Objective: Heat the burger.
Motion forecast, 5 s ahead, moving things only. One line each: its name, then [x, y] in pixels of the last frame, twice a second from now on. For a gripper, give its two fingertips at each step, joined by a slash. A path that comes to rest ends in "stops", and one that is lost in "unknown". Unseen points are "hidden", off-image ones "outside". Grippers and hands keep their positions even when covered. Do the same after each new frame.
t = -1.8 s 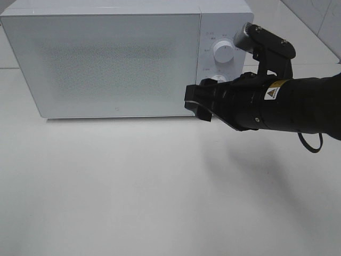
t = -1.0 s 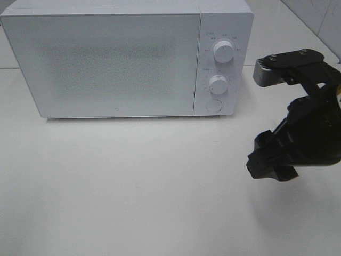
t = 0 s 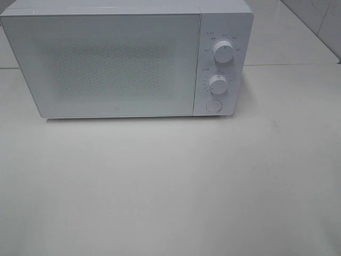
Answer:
black robot gripper: outside outside outside outside outside outside outside outside outside [301, 88]/[305, 80] [257, 109]/[261, 106]

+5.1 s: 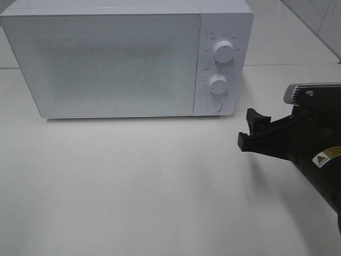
black robot gripper: [248, 114]/[253, 111] [227, 108]/[231, 106] [235, 110]/[238, 106] [237, 123]/[237, 117] [232, 124]/[232, 118] [219, 119]/[219, 114] [213, 109]/[213, 105] [214, 108]/[214, 104] [213, 106]/[213, 102] stops

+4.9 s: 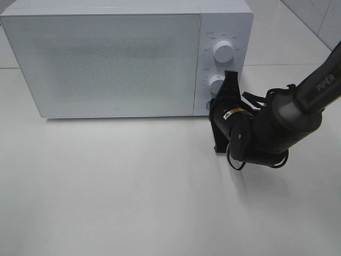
white microwave door: [108, 66] [107, 71] [87, 101] [58, 122] [52, 126] stops
black robot gripper: [212, 106]/[212, 101] [210, 106]/[210, 101] [210, 106]/[210, 101] [210, 105]/[210, 101] [210, 110]/[211, 106] [209, 117]/[212, 114] [193, 115]/[209, 141] [196, 141]/[213, 152] [217, 150]/[227, 132] [215, 140]/[220, 105] [209, 121]/[209, 84]

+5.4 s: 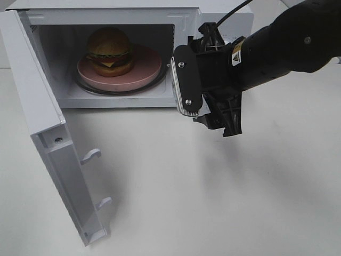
pink plate: [119, 68] [119, 68] [119, 68] [119, 68] [119, 68] [119, 68] [120, 69] [125, 68] [125, 69] [125, 73] [127, 77]
burger: [110, 52] [110, 52] [110, 52] [110, 52] [110, 52] [110, 52] [110, 53] [116, 52] [116, 53] [116, 57] [117, 60]
black robot gripper: [194, 120]/[193, 80] [172, 117]/[171, 76] [153, 108]/[151, 69] [141, 104]/[139, 67] [131, 104]/[131, 68] [125, 101]/[126, 68] [125, 94]/[126, 76] [127, 90]/[127, 81] [127, 92]/[127, 84] [129, 95]/[129, 87] [135, 99]/[135, 91]

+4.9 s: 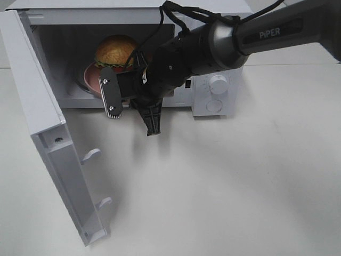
pink plate: [127, 76] [125, 78] [129, 83] [142, 88] [163, 98] [188, 112] [212, 125] [269, 126] [298, 136] [327, 147] hidden
burger: [118, 60] [114, 60] [116, 64] [128, 68] [150, 74] [175, 85] [200, 96] [255, 94] hidden hidden hidden
black robot gripper: [134, 99]/[134, 91] [139, 102]/[139, 94] [147, 108]/[147, 100] [163, 114]/[163, 106] [187, 126]/[188, 116] [216, 141]/[217, 131] [246, 155]/[247, 145] [305, 156]/[305, 145] [319, 164]/[319, 153] [334, 172]/[334, 161] [340, 179]/[340, 168]

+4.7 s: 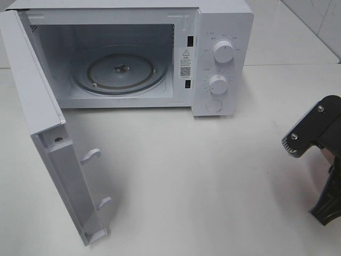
pink plate: [340, 152] hidden [340, 179] stops
black robot gripper: [340, 176]/[340, 165] [338, 183]/[339, 172] [327, 189]/[330, 179] [311, 192]/[316, 180] [291, 174]/[314, 163] [302, 171]/[331, 172] outside outside outside outside outside

